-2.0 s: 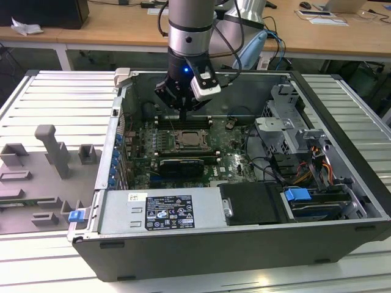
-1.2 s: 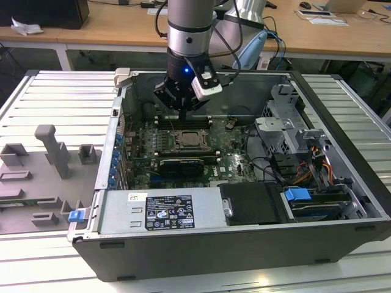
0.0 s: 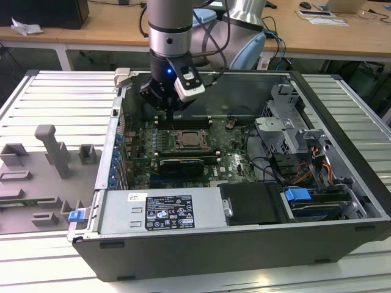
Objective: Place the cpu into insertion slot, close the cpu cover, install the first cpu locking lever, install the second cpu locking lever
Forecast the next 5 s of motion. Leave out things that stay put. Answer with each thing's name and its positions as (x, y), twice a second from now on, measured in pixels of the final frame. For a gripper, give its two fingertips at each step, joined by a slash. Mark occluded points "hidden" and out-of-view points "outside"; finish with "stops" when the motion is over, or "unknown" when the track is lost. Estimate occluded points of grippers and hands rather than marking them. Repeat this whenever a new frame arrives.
first metal cpu locking lever: (172, 124) (172, 124) (172, 124) (172, 124) (172, 124) (173, 123) (173, 123) (174, 123) (175, 123) (178, 124) (182, 124)
gripper: (170, 123)/(170, 123) (168, 123)/(168, 123) (166, 122)/(166, 122) (163, 120)/(162, 120) (162, 118)/(161, 118) (165, 117)/(165, 117) (168, 117)/(167, 117) (169, 117)/(169, 117) stops

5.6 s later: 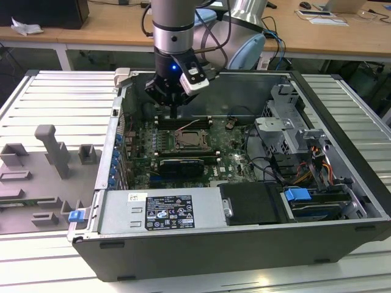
gripper: (174, 117)/(174, 117) (175, 117)/(174, 117) (176, 117)/(175, 117) (176, 117)/(176, 117) (176, 116)/(176, 116) (176, 118)/(176, 118) (176, 119)/(176, 119) (179, 120)/(179, 120) (181, 121)/(181, 121) (185, 122)/(184, 122) (187, 123)/(186, 123)

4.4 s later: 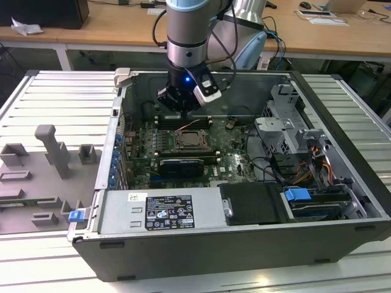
gripper: (184, 121)/(184, 121) (186, 123)/(186, 123) (188, 124)/(188, 124) (191, 124)/(190, 124) (193, 125)/(193, 125) (195, 127)/(194, 127) (195, 128)/(195, 128) stops

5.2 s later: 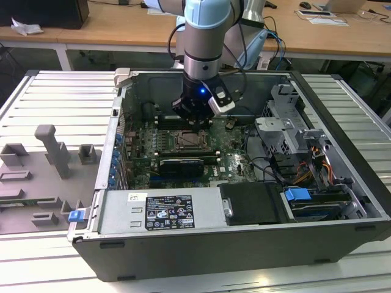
gripper: (196, 130)/(195, 130) (196, 131)/(195, 131) (196, 127)/(196, 127) (196, 128)/(196, 128) (196, 129)/(196, 129) (196, 129)/(196, 129) (197, 126)/(197, 126) (197, 120)/(197, 120) (198, 122)/(198, 122) (199, 126)/(198, 126) (199, 130)/(199, 130)

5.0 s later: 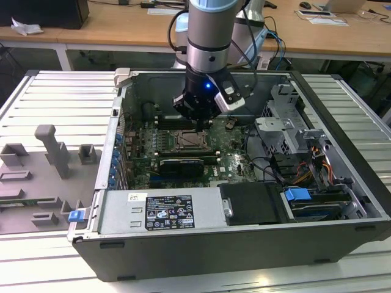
gripper: (199, 130)/(199, 130) (199, 133)/(199, 133) (199, 138)/(199, 138) (197, 140)/(197, 140) (192, 142)/(192, 142) (188, 144)/(187, 144) (187, 146)/(187, 146) (183, 148)/(183, 148) (181, 148)/(181, 148) (178, 150)/(178, 150) (176, 151)/(176, 151)

